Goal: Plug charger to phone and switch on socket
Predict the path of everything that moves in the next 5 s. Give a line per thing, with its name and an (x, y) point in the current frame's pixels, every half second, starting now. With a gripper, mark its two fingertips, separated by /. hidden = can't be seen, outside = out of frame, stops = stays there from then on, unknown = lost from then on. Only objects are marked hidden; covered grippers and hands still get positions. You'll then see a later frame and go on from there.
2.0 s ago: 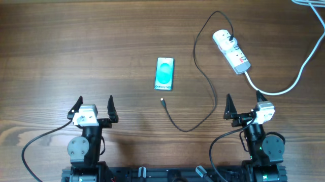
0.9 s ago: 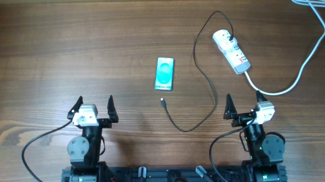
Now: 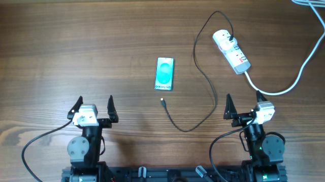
robot's left gripper: (82, 97)/(110, 96) (117, 97)/(142, 121) (101, 79)/(130, 104) (128, 26)/(145, 43) (143, 37)/(172, 39) (156, 54)/(182, 56) (154, 61)/(178, 63) (154, 64)/(177, 66) (153, 71)/(175, 73) (154, 69)/(176, 70) (153, 72)/(175, 74)

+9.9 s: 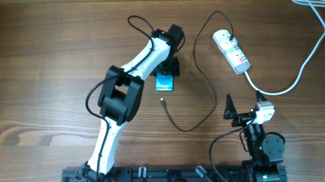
phone with turquoise screen: (165, 75) (162, 75) (155, 74) (155, 74) (156, 74) (157, 74) (157, 74) (161, 70) (165, 64) (167, 52) (162, 47)
robot's left gripper: (156, 75)/(172, 76) (155, 76)/(171, 76) (147, 75)/(163, 75) (147, 75)/(166, 75) (149, 76)/(165, 75) (150, 76)/(165, 75) (149, 76)/(164, 75) (153, 74)/(168, 70) (166, 66)/(174, 53) (172, 57)/(174, 40) (162, 55)/(164, 36)
robot's right gripper: (228, 95)/(256, 91) (228, 95)/(256, 91) (228, 95)/(256, 91) (228, 95)/(256, 91) (228, 95)/(256, 91) (228, 95)/(256, 91) (228, 95)/(256, 91) (228, 95)/(256, 91) (228, 95)/(256, 91) (228, 95)/(256, 91) (228, 94)/(235, 95)

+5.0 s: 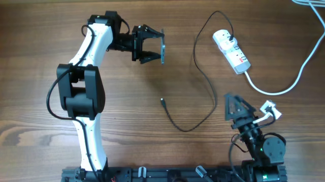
robot's right gripper: (228, 94)/(235, 95) (225, 99)/(239, 101) (220, 96)/(242, 103) (203, 95)/(227, 99) (165, 70)/(195, 65) (148, 52)/(175, 50) (152, 49)/(172, 48) (157, 48)/(170, 47) (158, 48)/(167, 47) (163, 47)/(163, 47) (166, 45)/(166, 46)

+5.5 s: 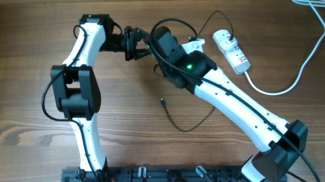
phone with turquoise screen: hidden (154, 43) (153, 43) (154, 42) (154, 41) (135, 38) (111, 37) (95, 46) (92, 48) (92, 48) (103, 40)
robot's left gripper: (157, 50)/(156, 38) (157, 48)/(156, 39) (157, 48)/(156, 39) (157, 45)/(157, 43) (157, 41)/(157, 41) (148, 41)/(149, 41) (100, 39)/(100, 39) (87, 44)/(88, 44) stops
robot's right gripper: (165, 48)/(165, 49) (163, 47)/(163, 48) (161, 48)/(161, 49) (160, 43)/(161, 53) (157, 25)/(172, 49) (178, 59)/(208, 59) (164, 88)/(179, 84) (162, 109)/(171, 105) (162, 111)/(170, 107) (164, 109)/(168, 108) (165, 108)/(165, 108)

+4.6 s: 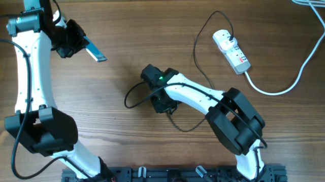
phone with turquoise screen: (92, 48) (106, 38) (120, 28) (133, 23) (142, 24) (145, 26) stops
black charger cable: (205, 76) (199, 73) (192, 70) (189, 68) (189, 65) (191, 60) stops
robot's left gripper: (87, 44)/(88, 44) (87, 44)/(88, 44) (119, 26)/(119, 26) (135, 21)/(135, 20) (143, 24)/(143, 23) (145, 25)/(145, 24) stops
robot's right gripper: (164, 109)/(167, 108) (164, 108)/(165, 108) (151, 93)/(151, 93) (147, 86)/(147, 86) (149, 79)/(150, 79) (155, 69)/(156, 69) stops

